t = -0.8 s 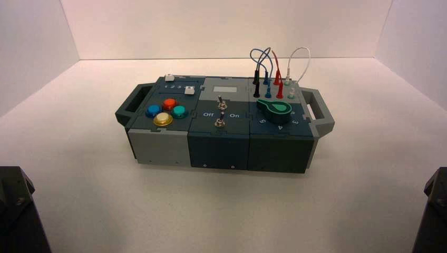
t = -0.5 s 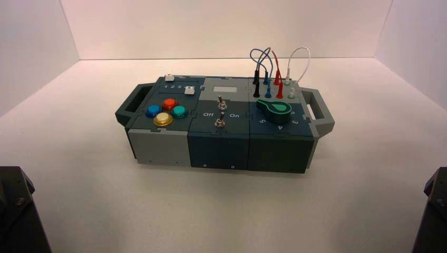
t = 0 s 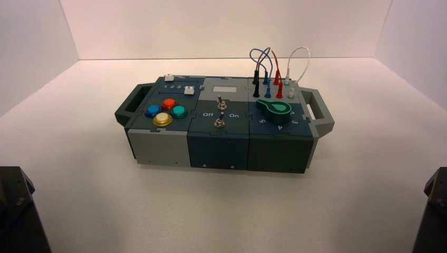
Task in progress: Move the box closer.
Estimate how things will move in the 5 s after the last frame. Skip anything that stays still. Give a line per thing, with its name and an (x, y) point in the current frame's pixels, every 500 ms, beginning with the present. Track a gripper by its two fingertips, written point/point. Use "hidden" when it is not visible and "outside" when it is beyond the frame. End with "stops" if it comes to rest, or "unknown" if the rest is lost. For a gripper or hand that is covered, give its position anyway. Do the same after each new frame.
control box with buttons, switches and wires: (224, 122) (224, 122) (224, 122) (224, 122) (223, 123) (221, 138) (220, 147) (220, 154) (220, 157) (219, 161) (219, 163)
robot's left gripper: outside outside (169, 23)/(169, 23) (200, 61)/(200, 61) (196, 76)/(196, 76) (190, 88)/(190, 88) (189, 98)/(189, 98) (184, 102)/(184, 102) (181, 105)/(181, 105) (177, 108)/(177, 108) (182, 94)/(182, 94)
robot's right gripper: outside outside (270, 30)/(271, 30) (266, 66)/(266, 66) (264, 80)/(264, 80) (259, 89)/(259, 89) (266, 91)/(266, 91) (267, 88)/(267, 88) (266, 93)/(267, 93) (266, 100)/(266, 100) (261, 93)/(261, 93)

